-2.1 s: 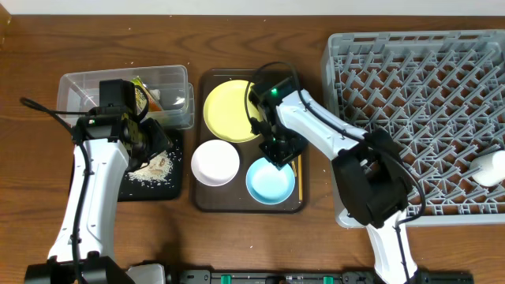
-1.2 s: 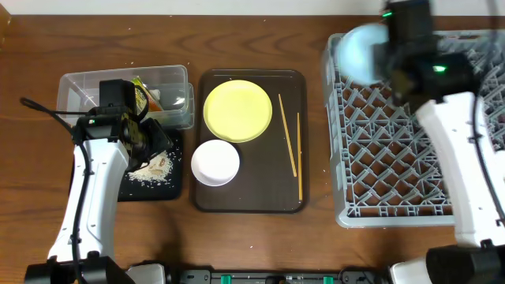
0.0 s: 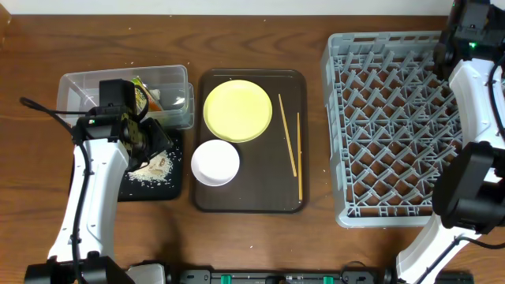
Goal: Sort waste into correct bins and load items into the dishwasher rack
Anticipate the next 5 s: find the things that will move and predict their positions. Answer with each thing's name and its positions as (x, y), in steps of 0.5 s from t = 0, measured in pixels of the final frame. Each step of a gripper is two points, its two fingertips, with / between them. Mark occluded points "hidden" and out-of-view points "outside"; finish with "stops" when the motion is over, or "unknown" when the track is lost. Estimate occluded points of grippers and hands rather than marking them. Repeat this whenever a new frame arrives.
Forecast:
light blue bowl: hidden hidden hidden hidden (424, 65) (423, 71) (402, 89) (397, 96) (392, 102) stops
robot's right gripper: outside (487, 72)/(487, 72) (455, 63)/(455, 63) (440, 75)/(440, 75) (437, 70)/(437, 70) (434, 80)/(434, 80) (396, 94)/(408, 93) (380, 87)/(413, 90) (432, 117)/(471, 135) outside outside

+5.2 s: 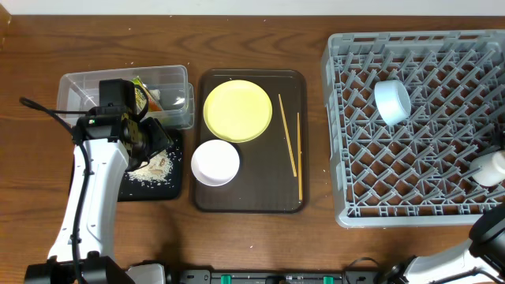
white cup: (491, 168) (490, 169) (489, 170) (498, 163) (477, 150) (439, 139) (432, 151) (427, 154) stops
robot's left gripper: (144, 154)/(165, 140) (144, 154)/(165, 140) (144, 154)/(165, 140) (144, 154)/(165, 140) (144, 154)/(165, 140) (144, 154)/(165, 140) (144, 154)/(165, 140) (143, 155)/(166, 140) (143, 158)/(166, 143) (119, 177)/(145, 156) (116, 179)/(142, 157)
robot's right gripper: outside (496, 148)/outside (493, 157)/outside outside (476, 135)/(496, 152) (435, 129)/(458, 141) (428, 140)/(451, 151) (415, 136)/(447, 150) (353, 98)/(383, 99) (262, 135)/(287, 125) (239, 162)/(243, 160)

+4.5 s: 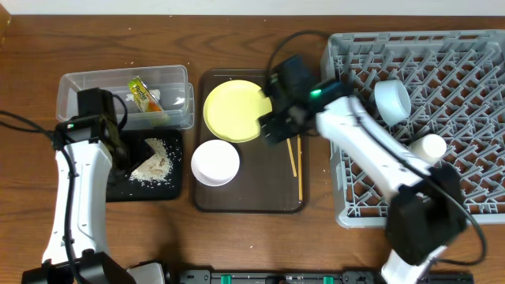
pale pink bowl: (215, 163) (219, 163) (248, 136) (319, 70) (351, 59) (383, 49) (365, 59) (357, 69) hidden (350, 84) (350, 84)
robot's right gripper: (258, 138)/(283, 128) (240, 161)/(242, 160) (268, 121)/(268, 121) (371, 45)/(371, 45) (409, 24)/(409, 24) (394, 43)/(394, 43) (377, 54)/(378, 54) (350, 81)/(365, 74) (307, 98)/(330, 92) (278, 137)/(295, 134) (278, 146)/(292, 144)

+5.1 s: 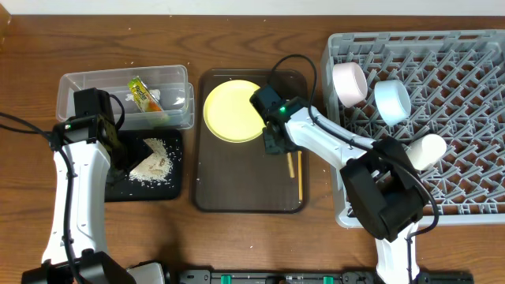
wooden chopstick: (286, 136) (293, 136) (330, 127) (347, 146) (350, 155) hidden hidden hidden hidden hidden hidden
wooden chopstick: (300, 156) (300, 156) (300, 156) (300, 156) (300, 156) (300, 156) (300, 156) (298, 156) (301, 153) (339, 131) (356, 151)
robot's right gripper: (281, 146)/(289, 145) (289, 154)/(289, 154) (331, 138)/(331, 138) (352, 155)/(352, 155) (346, 162)/(357, 161) (317, 126)/(330, 124) (290, 156)/(302, 154) (291, 161)/(300, 160) (295, 163)/(295, 163) (340, 139)/(340, 139) (356, 154)/(356, 154)

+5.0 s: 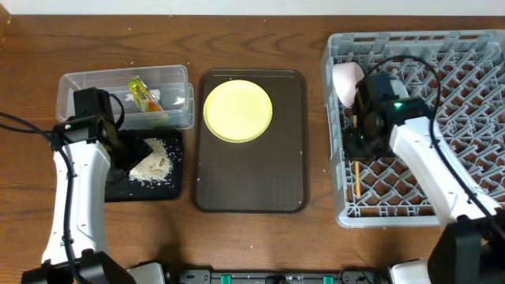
yellow plate: (238, 111) (238, 111) (238, 111) (239, 112) (247, 113) (281, 117) (315, 121) (356, 124) (397, 127) (400, 126) (396, 129)
robot's right gripper: (356, 154)/(356, 154) (344, 130)/(355, 130) (279, 95)/(297, 91) (268, 109)/(283, 110) (273, 116)/(273, 116) (283, 115)/(283, 115) (354, 111)/(354, 111) (421, 111)/(421, 111) (430, 110)/(430, 110) (431, 112)/(431, 112) (425, 112)/(425, 112)

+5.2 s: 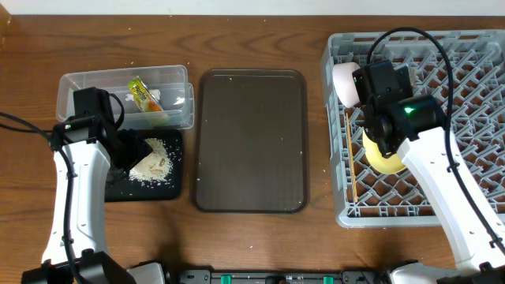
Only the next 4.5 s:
yellow plate: (390, 133) (378, 136) (374, 135) (383, 134) stops
robot's left gripper: (115, 176)/(141, 153) (115, 176)/(141, 153) (115, 176)/(141, 153) (117, 170)/(144, 149) (152, 161)/(184, 154) (146, 162)/(180, 156) (141, 178)/(181, 172) stops
robot's right gripper: (422, 115)/(422, 115) (369, 118)/(381, 114) (351, 115)/(371, 111) (396, 90)/(420, 95) (376, 98)/(398, 101) (391, 112)/(419, 118) (377, 152)/(417, 164) (373, 158)/(411, 172) (372, 158)/(410, 171) (378, 146)/(421, 152)

